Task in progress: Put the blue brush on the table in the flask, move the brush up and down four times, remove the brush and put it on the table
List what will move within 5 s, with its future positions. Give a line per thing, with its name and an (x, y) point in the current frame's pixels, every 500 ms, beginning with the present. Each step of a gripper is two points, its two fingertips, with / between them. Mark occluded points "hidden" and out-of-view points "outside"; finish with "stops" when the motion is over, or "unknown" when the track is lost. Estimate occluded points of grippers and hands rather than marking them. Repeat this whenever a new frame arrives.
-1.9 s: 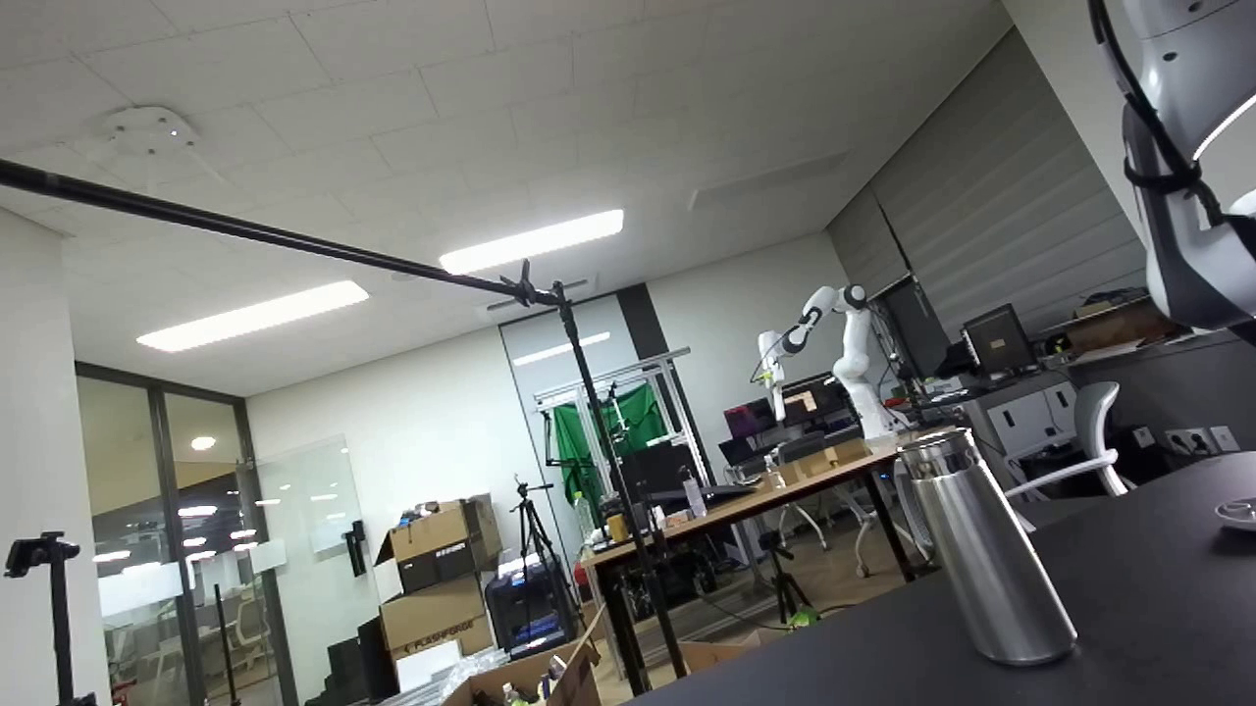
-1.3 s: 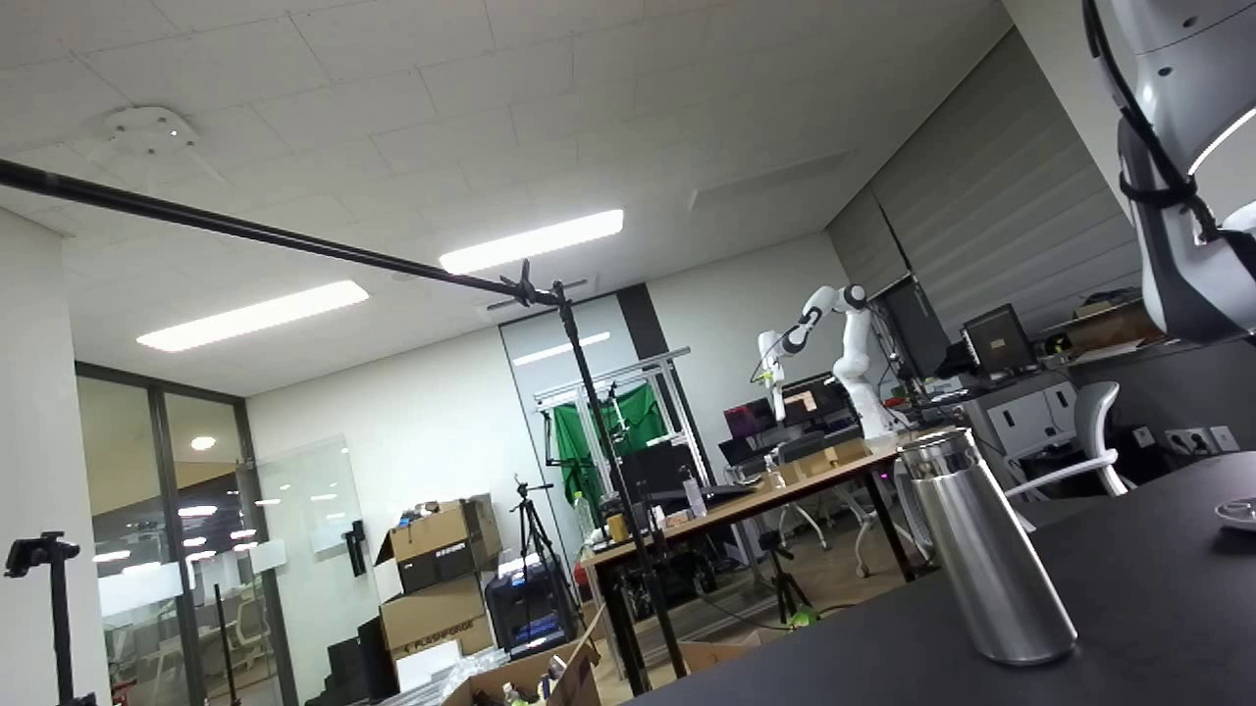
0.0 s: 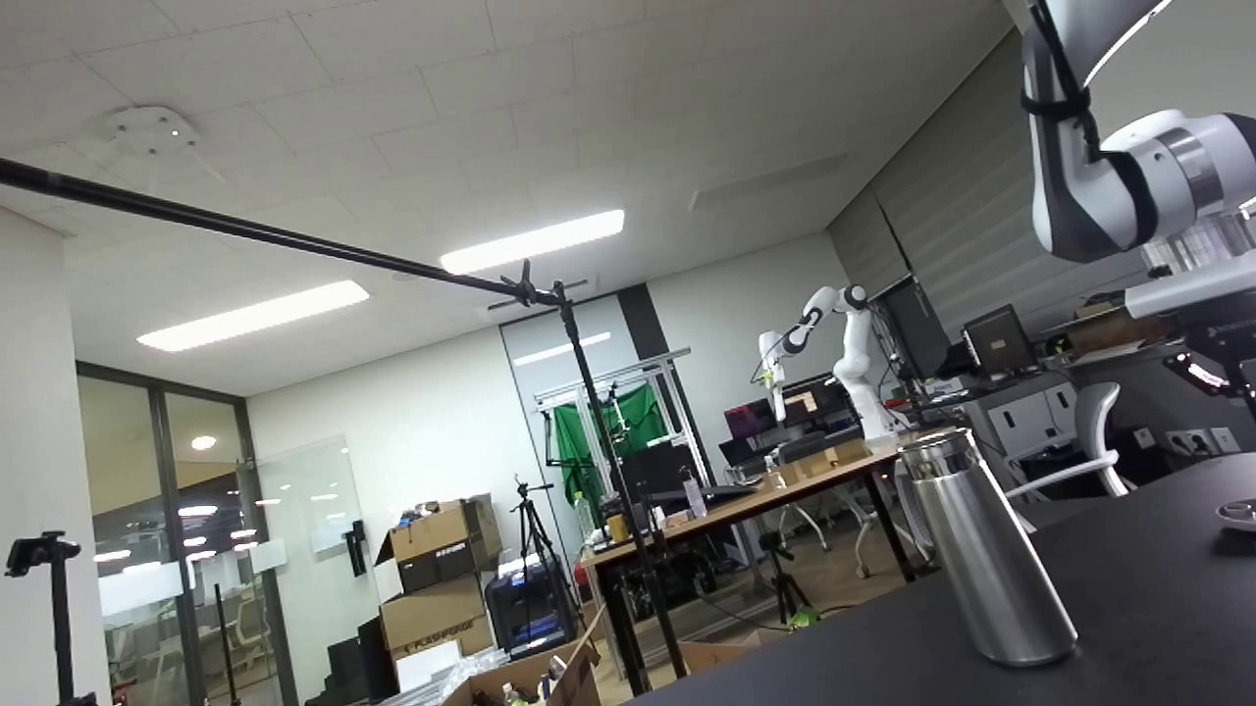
blue brush with white handle: hidden hidden hidden (1233, 502) (1183, 474) (1133, 446) (1100, 426) (1052, 385) (963, 334) (903, 309) (885, 313)
gripper: outside outside outside (1220, 385)/(1192, 388) (1098, 326)/(1075, 329) (1071, 291)/(1048, 295) (1076, 291)/(1053, 295) (1020, 256)/(1000, 261) (922, 216)/(905, 221) (860, 192)/(845, 197) (839, 202)/(824, 209)

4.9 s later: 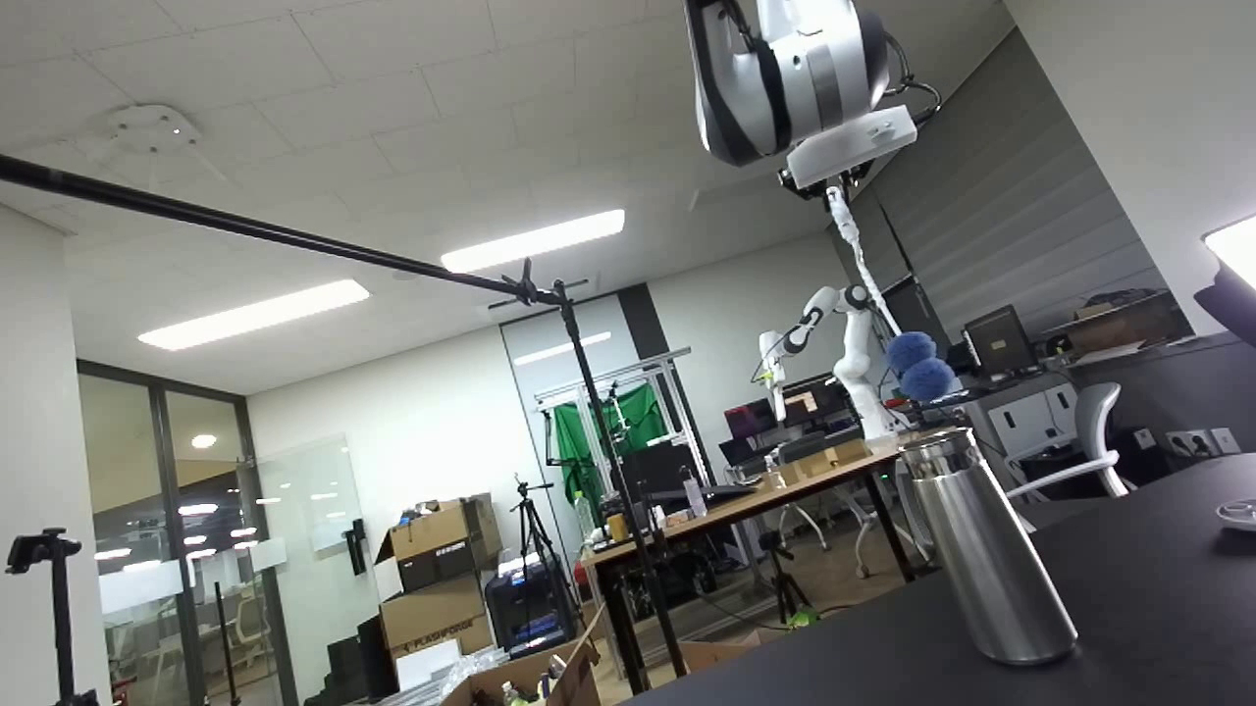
blue brush with white handle: (887, 308) (880, 327) (885, 351) (896, 368) (902, 384) (912, 403) (940, 454) (932, 484) stops
gripper: (842, 199)/(827, 205) (834, 216)/(819, 223) (840, 240)/(825, 246) (850, 256)/(834, 262) (857, 273)/(842, 279) (873, 287)/(857, 293) (887, 291)/(859, 302) (899, 281)/(841, 302) (879, 270)/(819, 286) (931, 272)/(868, 291) (927, 274)/(865, 293)

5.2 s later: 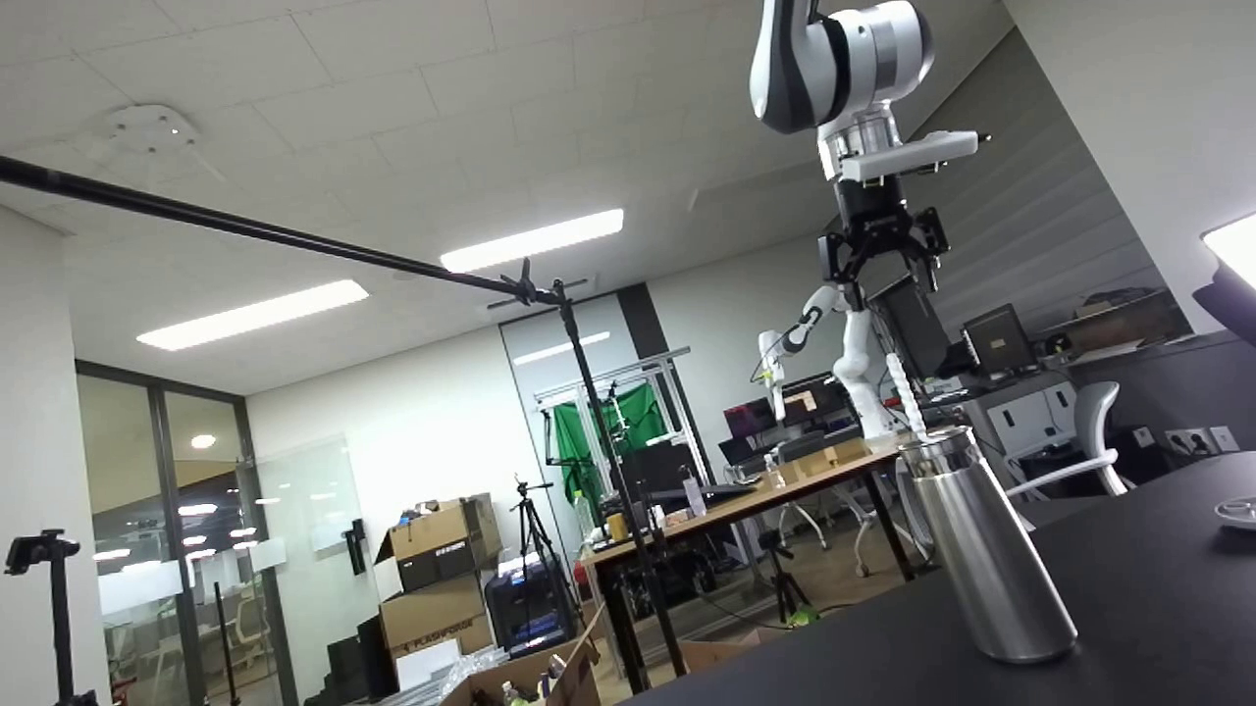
blue brush with white handle: (942, 481) (942, 481) (942, 481) (932, 466) (915, 442) (898, 419) (904, 439) (914, 470) (909, 462) (900, 443) (894, 440)
stainless steel flask: (987, 547) (987, 547) (987, 547) (981, 547) (970, 547) (960, 547) (955, 551) (952, 556) (949, 560) stops
gripper: (925, 292)/(862, 309) (908, 327)/(847, 341) (931, 343)/(872, 359) (914, 377)/(877, 386) (895, 383)/(885, 385) (853, 323)/(843, 325) (834, 288)/(825, 289) (883, 366)/(873, 368) (843, 331)/(834, 332) (829, 291)/(821, 291) (873, 371)/(864, 372)

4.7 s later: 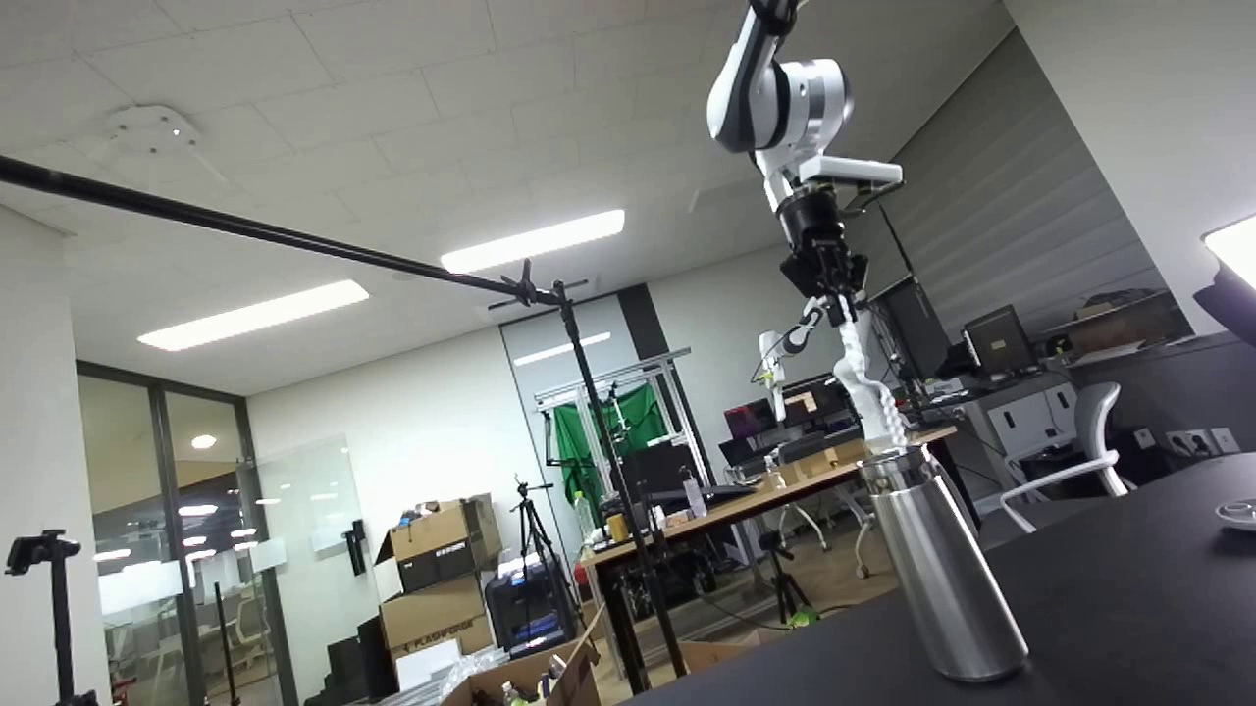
blue brush with white handle: (897, 437) (892, 442) (889, 438) (885, 431) (881, 424) (868, 397) (900, 461) (902, 473) (899, 476) (846, 396) (845, 411)
stainless steel flask: (944, 565) (944, 565) (944, 565) (944, 565) (944, 565) (924, 561) (940, 564) (949, 567) (957, 570) (932, 572) (913, 576)
gripper: (848, 322)/(839, 323) (865, 364)/(856, 365) (817, 278)/(809, 278) (858, 352)/(850, 353) (836, 324)/(829, 325) (818, 283)/(810, 284) (874, 368)/(866, 368) (866, 370)/(858, 370) (862, 367)/(854, 367) (812, 294)/(805, 294) (804, 294)/(796, 294)

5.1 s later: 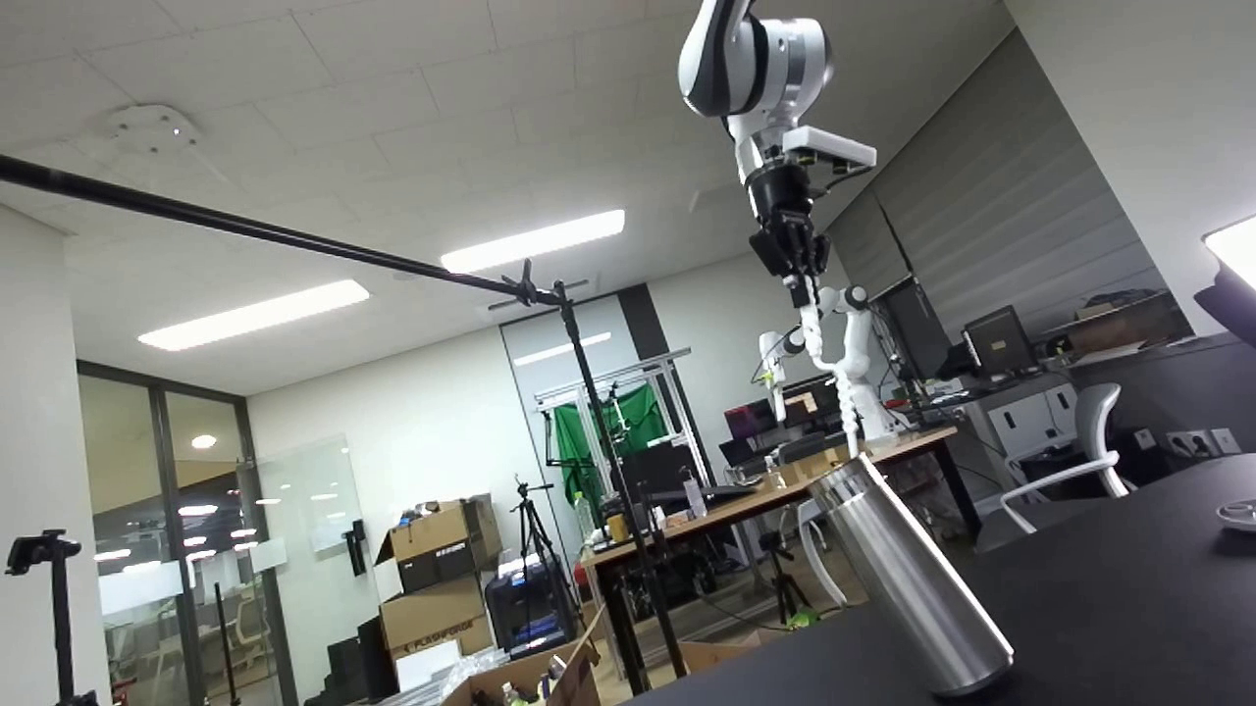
blue brush with white handle: (846, 414) (868, 439) (871, 442) (860, 414) (813, 351) (805, 287) (930, 320) (1046, 409) (1172, 484) (1200, 510) (1217, 526)
gripper: (811, 306)/(804, 306) (853, 368)/(845, 368) (862, 378)/(854, 378) (818, 305)/(811, 305) (781, 234)/(774, 233) (785, 179)/(778, 178) (890, 208)/(882, 208) (969, 272)/(960, 270) (1049, 357)/(1037, 355) (1095, 410)/(1082, 408) (1124, 462)/(1109, 460)

